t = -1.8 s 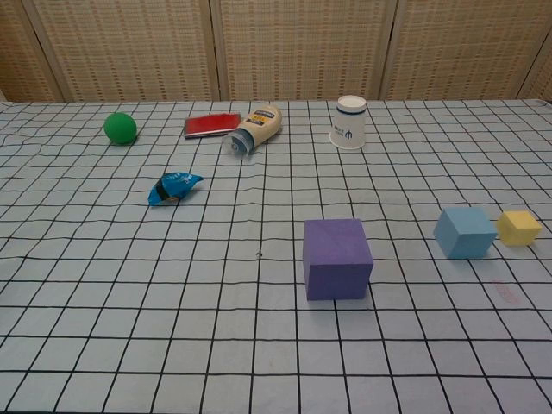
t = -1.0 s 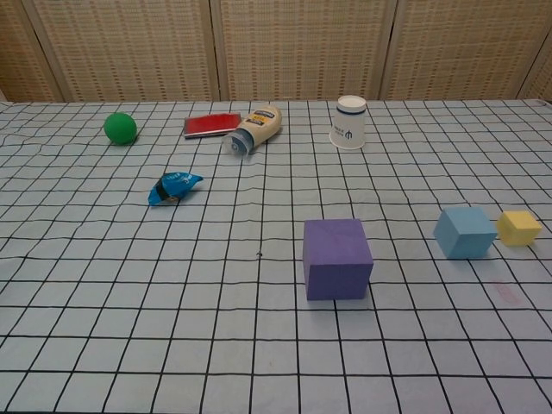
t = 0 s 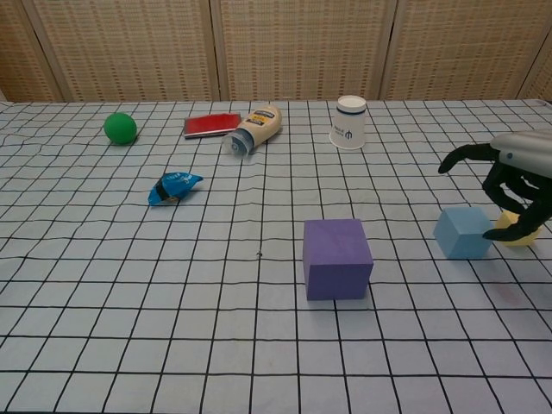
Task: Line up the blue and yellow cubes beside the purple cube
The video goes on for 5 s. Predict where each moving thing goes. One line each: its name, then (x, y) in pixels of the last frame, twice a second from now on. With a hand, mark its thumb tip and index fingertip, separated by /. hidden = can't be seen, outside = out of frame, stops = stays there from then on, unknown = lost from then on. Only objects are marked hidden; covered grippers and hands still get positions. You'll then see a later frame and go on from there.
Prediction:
light blue cube: (465, 233) (465, 233) (465, 233) (454, 232) (425, 238) (403, 247) (393, 258) (388, 261) stops
five-fingered robot hand: (484, 235)/(440, 172) (463, 241)/(432, 194) (466, 245)/(443, 203) (458, 247)/(442, 205) (429, 253)/(414, 210) (407, 263)/(392, 218) (396, 274)/(382, 229) (388, 277)/(377, 233) (389, 277)/(375, 232) (396, 272)/(366, 214) (447, 252)/(440, 241)

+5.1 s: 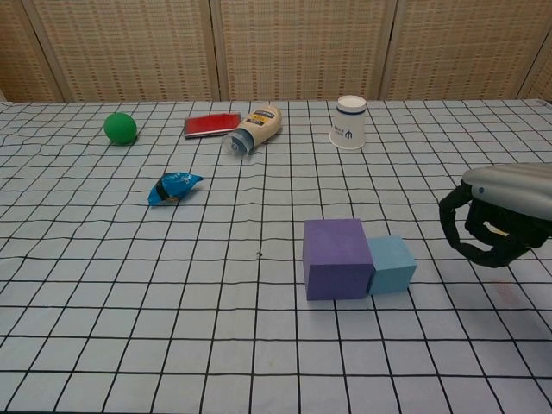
light blue cube: (388, 264) (388, 264) (388, 264) (381, 264) (376, 265) stops
small yellow cube: (517, 228) hidden (517, 228) hidden hidden (517, 228) (517, 228) (517, 228) (522, 232) (514, 241) (475, 251)
five-fingered robot hand: (457, 248)/(455, 246) (448, 273)/(438, 279) (434, 279)/(417, 281) (432, 276)/(412, 277) (443, 262)/(418, 251) (483, 246)/(451, 205) (515, 238)/(486, 196) (527, 244)/(501, 205) (528, 246)/(510, 214) (515, 250)/(504, 224) (475, 259)/(465, 233)

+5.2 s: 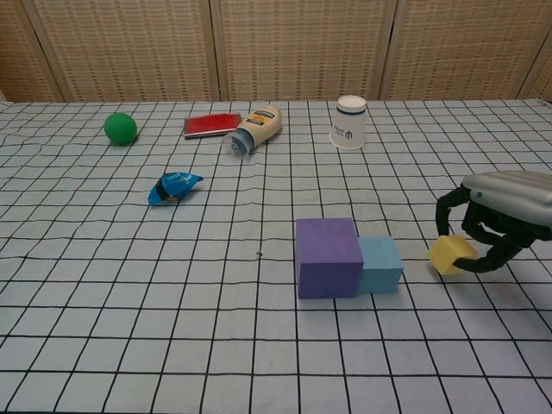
small yellow cube: (453, 255) (415, 263) (408, 260) (408, 260) (407, 254) (409, 259) stops
five-fingered robot hand: (454, 263)/(443, 236) (412, 273)/(403, 247) (404, 268)/(395, 241) (404, 268)/(396, 241) (412, 258)/(396, 234) (418, 261)/(402, 237) (420, 267)/(406, 244) (420, 260)/(402, 235) (437, 255)/(418, 231) (445, 258)/(431, 247) (442, 261)/(435, 268)

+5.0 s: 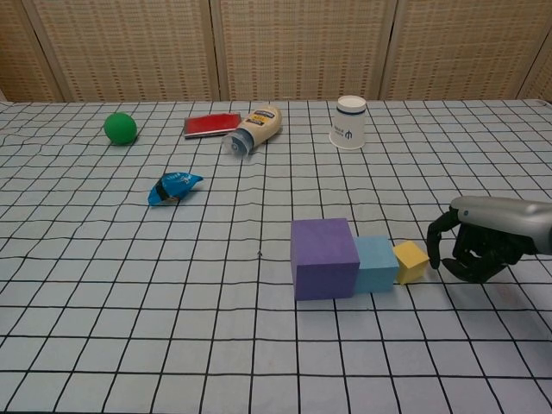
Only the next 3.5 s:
small yellow cube: (409, 262) (409, 262) (406, 262) (404, 262) (402, 262) (397, 263) stops
five-fingered robot hand: (442, 261)/(435, 268) (448, 252)/(439, 260) (437, 258)/(427, 265) (435, 258)/(424, 265) (432, 260)/(421, 267) (432, 259)/(421, 266) (473, 241)/(456, 241) (550, 211)/(535, 199)

